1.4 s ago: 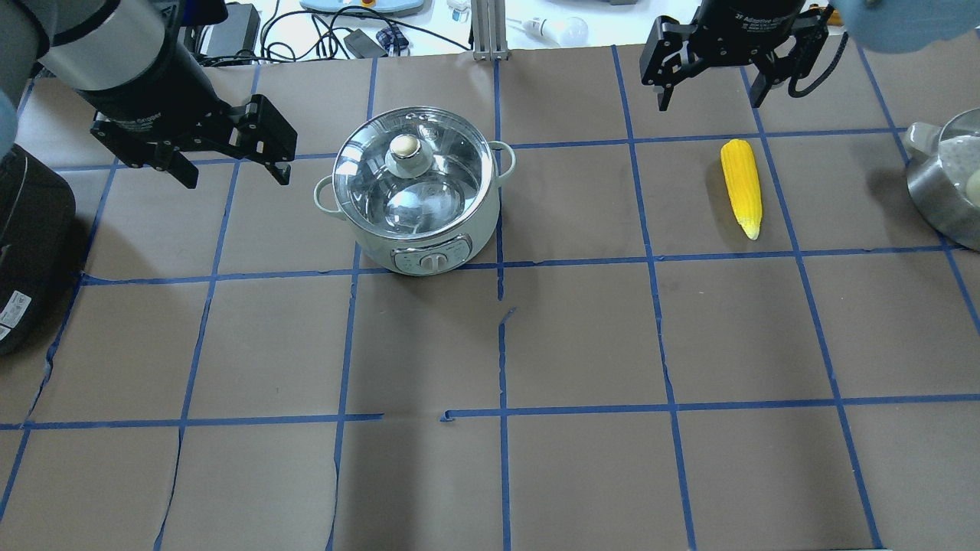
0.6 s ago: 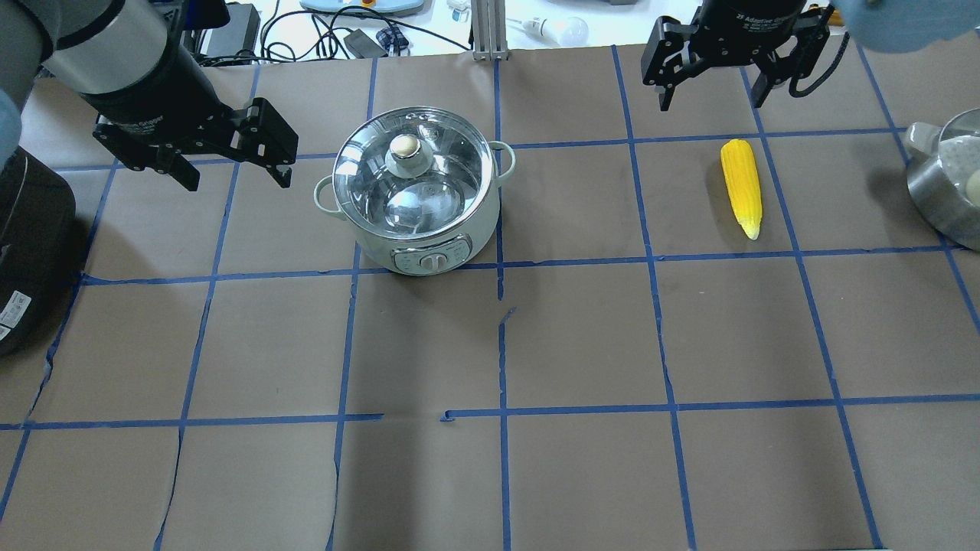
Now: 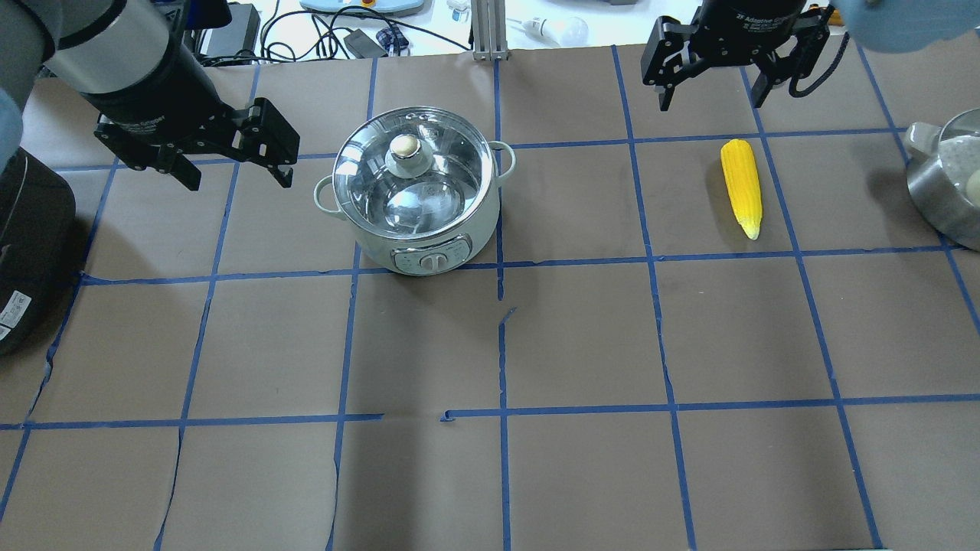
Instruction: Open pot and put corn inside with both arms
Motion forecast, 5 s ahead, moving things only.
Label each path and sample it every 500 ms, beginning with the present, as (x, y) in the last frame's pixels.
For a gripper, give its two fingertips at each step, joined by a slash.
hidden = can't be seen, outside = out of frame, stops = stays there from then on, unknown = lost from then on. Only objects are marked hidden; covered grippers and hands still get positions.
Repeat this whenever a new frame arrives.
robot's left gripper: (202, 184)/(286, 180) (203, 183)/(287, 179) (204, 186)/(288, 182) (205, 187)/(289, 183) (205, 186)/(289, 182) (209, 172)/(293, 168) (278, 115)/(353, 110) (362, 127)/(423, 124) (373, 147)/(431, 145) (385, 150)/(438, 149) (401, 146)/(432, 146)
robot's right gripper: (667, 103)/(751, 101) (666, 103)/(750, 101) (666, 103)/(750, 101) (666, 103)/(750, 101) (666, 103)/(751, 101) (666, 103)/(751, 101) (666, 104)/(750, 101) (698, 101)/(781, 95) (771, 116)/(848, 113) (748, 140)/(809, 139) (722, 168)/(775, 168)

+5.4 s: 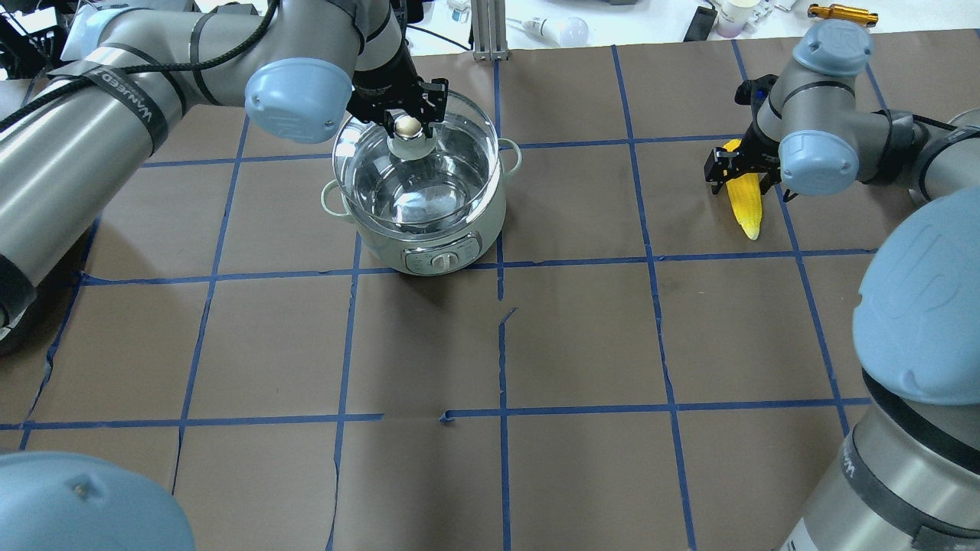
glass pot lid: (416, 159) (327, 144) (221, 171) (206, 226) (205, 247) (208, 259) stops
yellow corn cob: (741, 187) (737, 182) (726, 144) (588, 90) (471, 125) (416, 162) (420, 184) stops
robot's left gripper: (394, 133)/(426, 132) (301, 115)/(334, 114) (200, 145)/(230, 147) (183, 203)/(210, 205) (183, 237)/(210, 236) (182, 241)/(208, 240) (164, 235)/(209, 233) (112, 196)/(171, 193) (89, 133)/(163, 140) (154, 110)/(232, 120) (183, 124)/(260, 124)
robot's right gripper: (716, 185)/(764, 186) (727, 190)/(751, 190) (719, 149)/(738, 149) (586, 94)/(606, 90) (442, 109)/(462, 109) (401, 161)/(422, 161) (400, 177)/(447, 174) (475, 133)/(541, 124) (644, 76)/(727, 68) (698, 98)/(784, 89) (689, 104)/(774, 97)

